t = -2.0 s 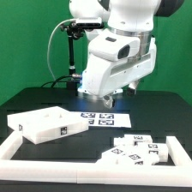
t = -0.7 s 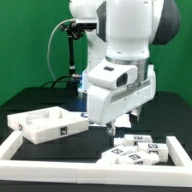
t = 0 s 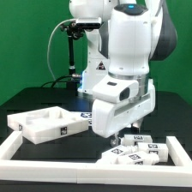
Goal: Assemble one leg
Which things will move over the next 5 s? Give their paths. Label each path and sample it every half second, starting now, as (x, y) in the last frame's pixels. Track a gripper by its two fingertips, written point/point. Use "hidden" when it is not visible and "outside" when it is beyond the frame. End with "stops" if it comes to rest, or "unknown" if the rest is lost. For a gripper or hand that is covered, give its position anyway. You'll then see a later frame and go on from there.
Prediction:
white leg with tags: (134, 141) (135, 140) (136, 138) (145, 122) (146, 120) (151, 121) stops
gripper: (118, 144)/(133, 134) (119, 147)/(132, 138) (121, 141)/(128, 137) (134, 116)/(142, 114) (134, 118)/(143, 116) (140, 119)/(149, 118) (139, 119)/(154, 118) (126, 110)/(147, 106) (125, 111)/(146, 107) (124, 109)/(149, 104) (125, 111)/(149, 105)

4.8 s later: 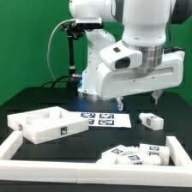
white leg with tags: (151, 153) (151, 153) (151, 153) (151, 153) (151, 153) (152, 153) (152, 153) (156, 150) (150, 134) (144, 128) (131, 118)
gripper: (125, 109)/(150, 104) (130, 120)/(151, 111) (131, 124)/(151, 114) (136, 143)/(154, 133) (135, 147)/(153, 137) (138, 151)/(155, 141) (137, 155)/(155, 144) (142, 152)/(150, 147) (136, 133)/(144, 129) (132, 122)/(140, 119) (117, 112)/(126, 110)

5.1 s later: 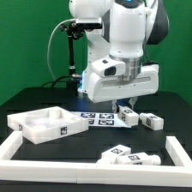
white leg with tags: (128, 116) (123, 118) (122, 121) (122, 121) (122, 121) (122, 121) (122, 121) (122, 121) (122, 121) hidden hidden
gripper: (118, 112)/(127, 110) (116, 113)/(125, 112) (113, 117)/(122, 116) (109, 113)/(128, 110) (113, 108)/(136, 105) (113, 110)/(138, 108) (113, 113)/(140, 110) (116, 118)/(145, 118) (111, 127)/(141, 127) (111, 141)/(141, 143) (107, 150)/(137, 152)

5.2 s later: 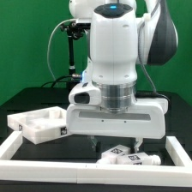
white leg with tags: (114, 156) (114, 156) (109, 152) (107, 137) (103, 125) (102, 118) (97, 117) (96, 121) (97, 124) stops
white leg with tags: (138, 161) (142, 161) (151, 161) (153, 161) stops
gripper: (101, 151)/(131, 153) (105, 150)/(128, 151) (108, 148)/(121, 149) (106, 125)/(117, 127) (104, 121)/(115, 124) (102, 110)/(112, 112) (96, 110)/(106, 111) (92, 117)/(102, 118) (93, 119)/(103, 119) (99, 107)/(122, 106) (101, 110)/(126, 110)

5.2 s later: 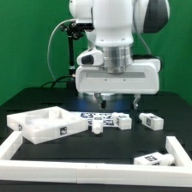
white leg with tags: (153, 161) (153, 161) (153, 161) (153, 161) (153, 161) (153, 161) (151, 158) (145, 148) (139, 139) (134, 132) (135, 124)
gripper: (105, 108)/(130, 109) (111, 111)/(139, 112) (118, 116)/(147, 119) (126, 132)/(157, 137) (129, 139)/(160, 145) (138, 152)/(168, 159) (137, 157)/(167, 164) (145, 159)/(158, 162) (131, 131)/(142, 134) (131, 129)/(143, 132) (125, 118)/(136, 120)

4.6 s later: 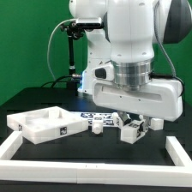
white leg with tags: (134, 131) (135, 122) (143, 123) (141, 129) (143, 127) stops
gripper: (130, 128)/(142, 130) (131, 119)/(142, 121) (140, 120)/(151, 122) (138, 127)/(148, 128) (138, 126)/(149, 127) (139, 126)/(149, 127) (130, 115)/(151, 115) (117, 105)/(143, 105) (108, 103)/(134, 104) (74, 100)/(100, 99) (60, 106)/(85, 104)

